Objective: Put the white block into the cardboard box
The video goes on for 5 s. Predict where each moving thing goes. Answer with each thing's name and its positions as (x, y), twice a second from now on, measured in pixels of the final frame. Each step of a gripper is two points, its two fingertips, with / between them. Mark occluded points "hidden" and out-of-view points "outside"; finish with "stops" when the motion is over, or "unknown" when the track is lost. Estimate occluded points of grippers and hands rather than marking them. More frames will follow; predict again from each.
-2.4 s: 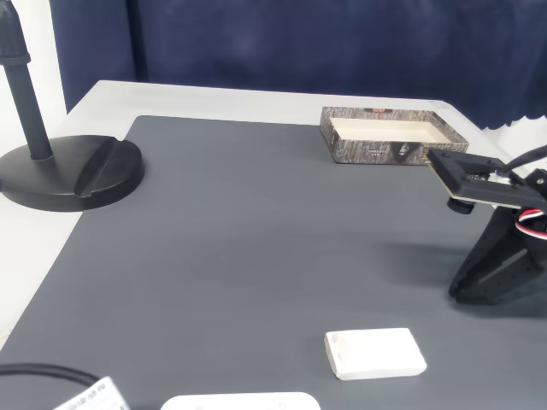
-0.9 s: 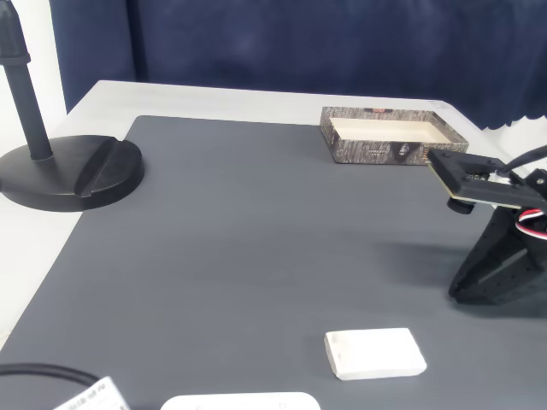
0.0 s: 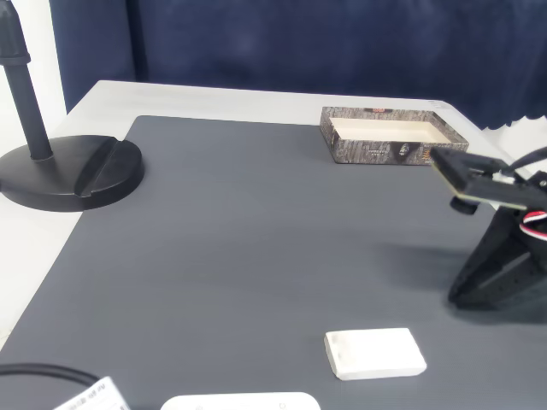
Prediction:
black robot gripper: (450, 299)/(456, 306) (424, 303)/(432, 311) (398, 308)/(407, 316) (390, 310)/(400, 319) (394, 311)/(405, 320) (395, 311)/(415, 341) (391, 312)/(419, 360) (383, 313)/(416, 367) (376, 314)/(412, 374) (369, 318)/(403, 380) (362, 325)/(396, 388)

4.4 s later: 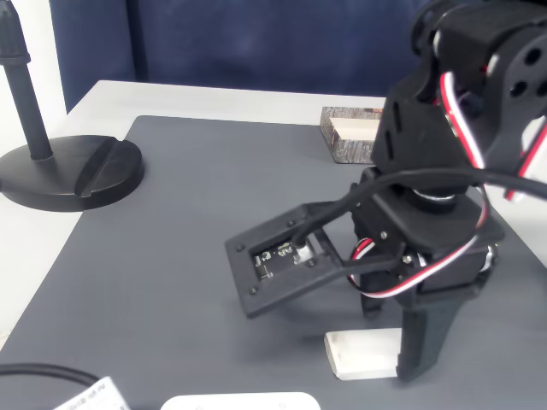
white block: (375, 354) (375, 354) (377, 351) (378, 348) (382, 319) (388, 252) (394, 185) (393, 137) (391, 93) (387, 114) (383, 127)
black robot gripper: (371, 317)/(404, 378) (364, 323)/(397, 386) (363, 325)/(391, 383) (363, 327)/(386, 376) (366, 301)/(385, 343) (374, 235)/(389, 270) (382, 169)/(393, 197) (383, 126)/(392, 147) (382, 87)/(389, 102) (379, 105)/(386, 122) (376, 117)/(383, 134)

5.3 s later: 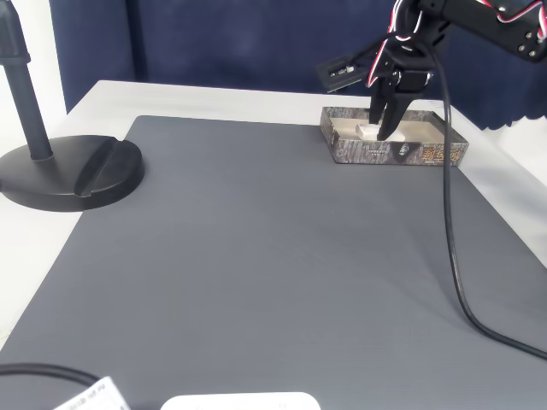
black robot gripper: (373, 123)/(380, 140) (373, 118)/(387, 139) (374, 115)/(392, 137) (378, 118)/(390, 133) (383, 121)/(388, 128) (410, 175)/(417, 182) (431, 228)/(439, 237) (433, 260)/(440, 269) (434, 279)/(441, 288) stops

